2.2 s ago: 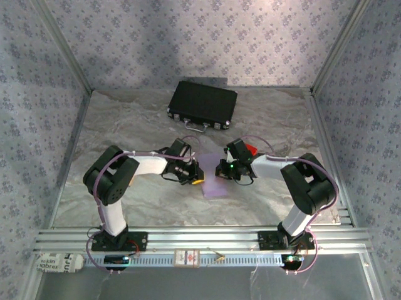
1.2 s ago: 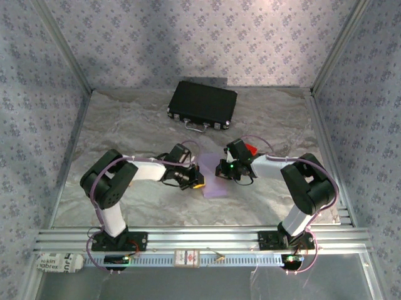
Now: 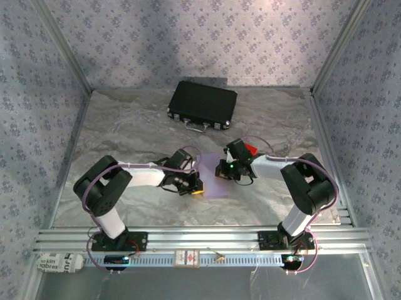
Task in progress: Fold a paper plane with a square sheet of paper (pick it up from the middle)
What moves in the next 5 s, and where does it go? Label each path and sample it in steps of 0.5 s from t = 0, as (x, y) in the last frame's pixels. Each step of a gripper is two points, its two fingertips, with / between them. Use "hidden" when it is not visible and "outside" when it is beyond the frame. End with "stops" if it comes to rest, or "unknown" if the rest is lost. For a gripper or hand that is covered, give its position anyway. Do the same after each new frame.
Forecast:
robot's left gripper: (203, 191)/(203, 191) (208, 188)/(208, 188) (205, 195)/(205, 195) (203, 199)/(203, 199) (203, 194)/(203, 194) (207, 196)/(207, 196) (205, 200)/(205, 200) (207, 188)/(207, 188) (204, 196)/(204, 196) (203, 197)/(203, 197) (196, 170)/(196, 170)

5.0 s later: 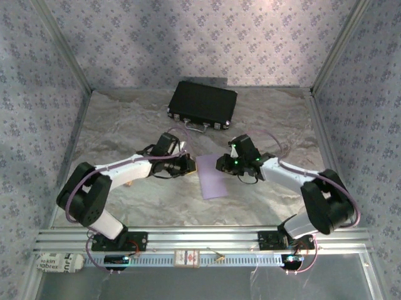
purple paper sheet: (212, 176) (212, 176) (212, 176) (212, 176) (212, 176) (212, 176) (211, 176) (211, 175) (211, 174) (213, 171) (214, 168)
robot's left gripper: (196, 170)/(196, 170) (202, 161)/(203, 160) (200, 161)/(201, 160) (200, 161)/(201, 161) (200, 161)/(201, 161) (200, 161)/(201, 161) (201, 161)/(201, 160) (201, 161)/(202, 160) (198, 158)/(205, 155) (196, 152)/(203, 150) (201, 164)/(207, 163)
robot's right gripper: (217, 166)/(221, 167) (227, 174)/(231, 176) (224, 183)/(230, 186) (222, 189)/(229, 192) (221, 190)/(227, 193) (219, 187)/(225, 190) (217, 182)/(221, 185) (217, 181)/(220, 183) (219, 177)/(219, 178) (220, 173)/(221, 174) (219, 173)/(221, 175)

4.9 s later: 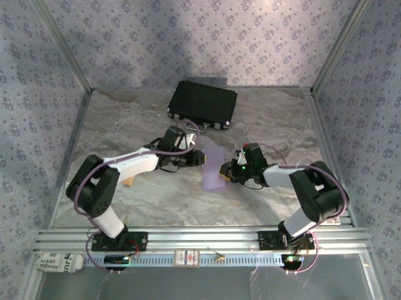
robot's left gripper: (199, 162)/(205, 161) (207, 176)/(215, 181) (213, 183)/(220, 195) (216, 176)/(223, 189) (217, 178)/(221, 185) (219, 181)/(220, 182) (221, 179)/(221, 179) (214, 181)/(214, 181) (212, 180)/(212, 180) stops
robot's right gripper: (219, 172)/(221, 174) (218, 171)/(220, 172) (218, 170)/(220, 171) (218, 169)/(220, 171) (218, 169)/(220, 171) (218, 169)/(220, 171) (225, 165)/(229, 169) (227, 175)/(229, 176) (221, 184)/(221, 184) (224, 186)/(224, 186) (222, 183)/(223, 183)

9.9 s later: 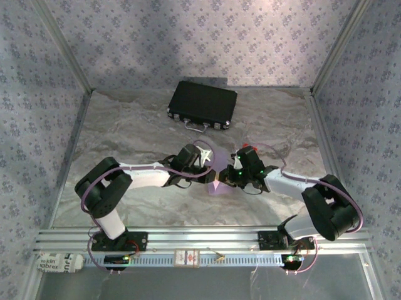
robot's right gripper: (218, 179)/(219, 179) (218, 179)/(219, 179) (219, 178)/(219, 179) (219, 179)/(220, 179) (226, 182)/(227, 182) stops

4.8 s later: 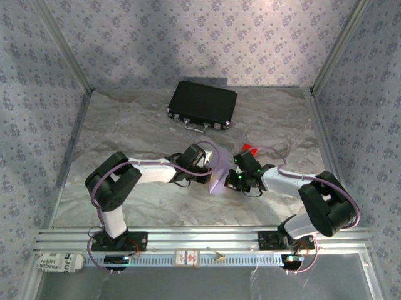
robot's right gripper: (226, 185)/(227, 185) (226, 185)/(227, 185) (226, 185)/(227, 185) (227, 185)/(227, 185) (227, 185)/(227, 185) (227, 185)/(227, 185) (227, 185)/(228, 185) (222, 172)/(222, 172) (218, 172)/(218, 172) (220, 178)/(221, 178) (223, 169)/(223, 169)

